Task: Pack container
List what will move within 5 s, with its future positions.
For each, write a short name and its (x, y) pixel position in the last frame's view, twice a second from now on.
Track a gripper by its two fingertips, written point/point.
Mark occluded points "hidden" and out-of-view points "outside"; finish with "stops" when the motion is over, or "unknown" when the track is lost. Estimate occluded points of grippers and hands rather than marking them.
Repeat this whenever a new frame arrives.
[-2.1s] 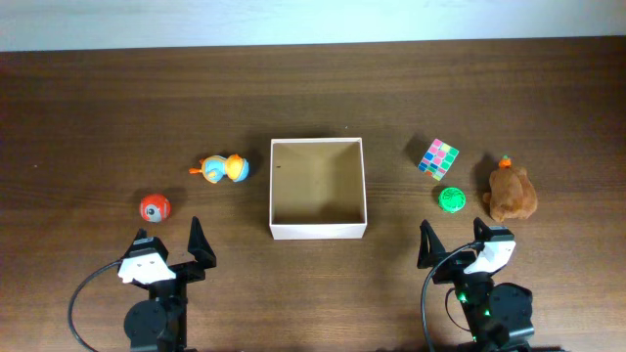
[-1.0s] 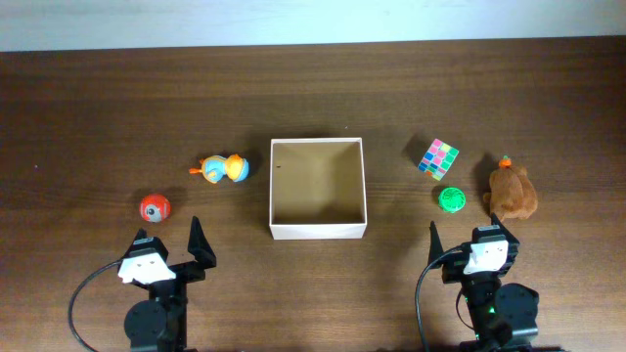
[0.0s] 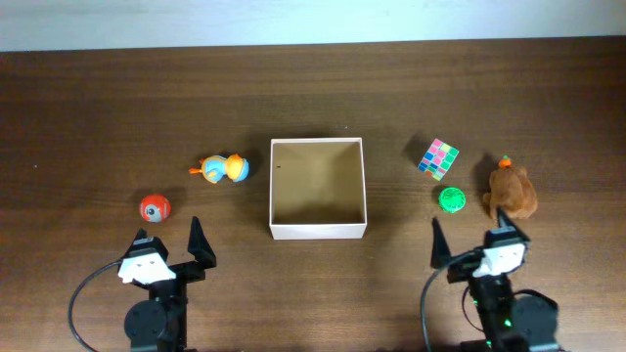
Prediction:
robot's right gripper: (436, 218)/(491, 208) (436, 190)/(490, 180) (399, 130)/(443, 124) (425, 125)/(467, 147) (424, 140)/(459, 168) (431, 142)/(466, 168) (420, 151)/(456, 173) (420, 145)/(454, 165) (414, 154)/(444, 170) (427, 166)/(454, 176) (432, 164)/(463, 171)

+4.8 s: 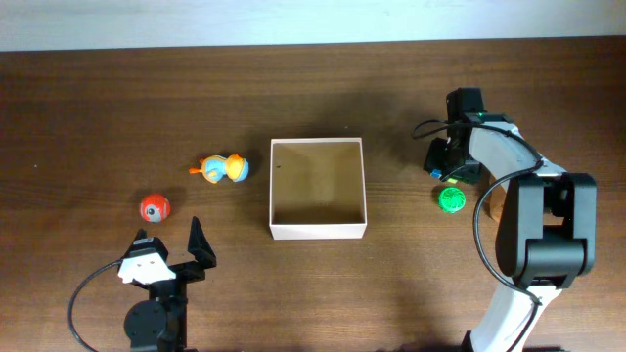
multicolored puzzle cube: (448, 164) (448, 163) (448, 164) (448, 164) (448, 165) (449, 166) (451, 155) (439, 138) (399, 143) (359, 148) (345, 160)
robot's right gripper: (433, 167)/(459, 175) (426, 165)/(458, 173) (427, 151)/(462, 162) (430, 154)/(464, 167) (433, 159)/(456, 168) (434, 160)/(455, 168) (439, 150)/(460, 157) (418, 121)/(442, 124) (347, 132)/(370, 128) (322, 146)/(345, 140) (328, 159)/(351, 155)

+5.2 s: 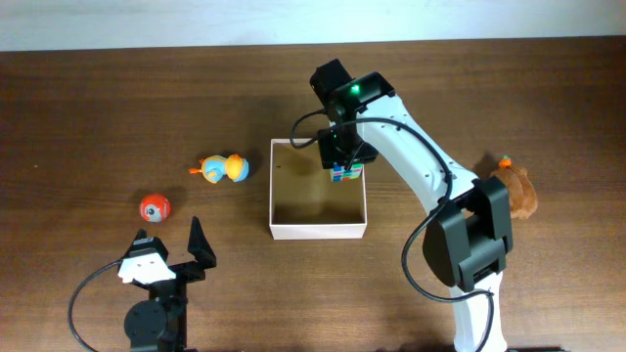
multicolored puzzle cube: (345, 166) (342, 166) (335, 175) (335, 175) (335, 175) (335, 174) (346, 171) (354, 167) (353, 167) hidden hidden
robot's right gripper: (328, 165)/(351, 161) (327, 162)/(350, 160) (323, 162)/(354, 159) (304, 170)/(316, 166) (299, 174)/(308, 169) (305, 179)/(313, 174) (318, 169)/(327, 165) (317, 168)/(330, 161) (304, 195)/(318, 185) (301, 204)/(316, 193) (300, 205)/(316, 192)

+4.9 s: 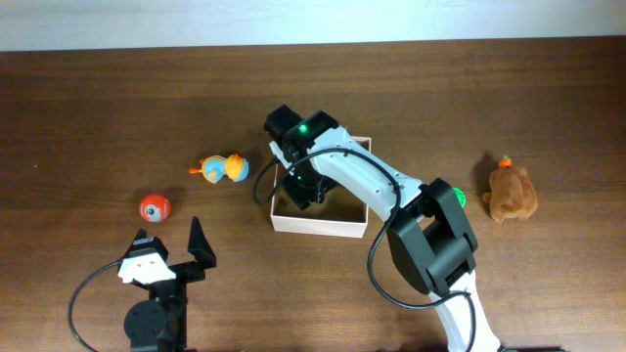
robot's right gripper: (301, 204)/(317, 192) (293, 212)/(310, 197) (300, 199)/(318, 184) (295, 150)/(335, 123) (409, 93)/(461, 98) (456, 130)/(509, 140) (498, 162)/(546, 189) (496, 174)/(538, 201) (493, 169)/(533, 195) (509, 180)/(527, 194) (511, 183)/(518, 188)

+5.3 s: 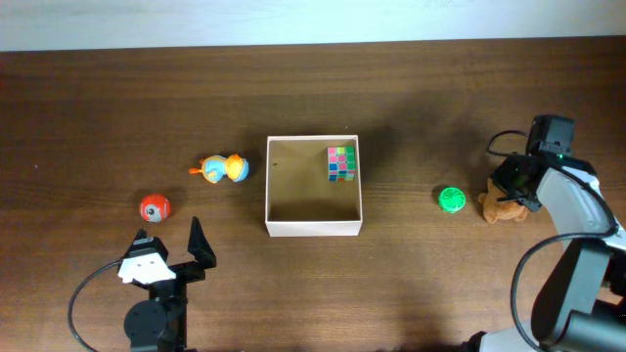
brown plush capybara: (506, 195) (487, 158) (414, 141) (361, 142) (339, 144) (318, 147) (304, 151) (302, 158) (300, 166) stops
robot's right gripper: (508, 183)/(513, 187) (503, 142)/(509, 146) (408, 128)/(414, 129) (330, 155)/(339, 152) (318, 149)/(332, 143) (311, 154)/(328, 135) (294, 160)/(307, 138) (288, 166)/(300, 144) (289, 166)/(302, 143) (281, 158)/(308, 121) (410, 126)/(461, 126)

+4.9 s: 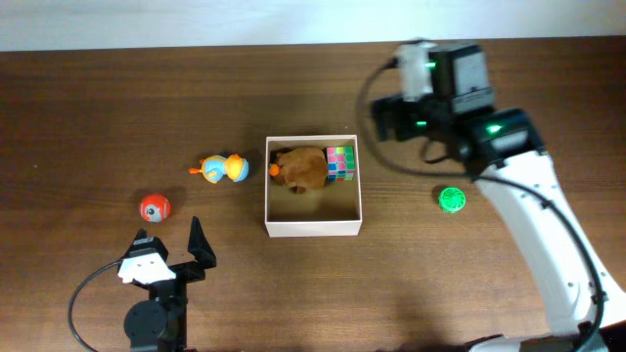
green round toy: (451, 199) (451, 199) (451, 199) (451, 199) (451, 199) (450, 199) (449, 199) (449, 199) (438, 183) (424, 162) (365, 169)
robot's right gripper: (378, 112)/(427, 99) (454, 136)/(502, 153) (444, 168)/(483, 184) (438, 184)/(474, 198) (435, 188)/(468, 200) (437, 186)/(464, 195) (438, 191)/(461, 196) (440, 191)/(458, 195) (435, 185)/(451, 189) (411, 153)/(426, 154) (350, 165)/(364, 159)

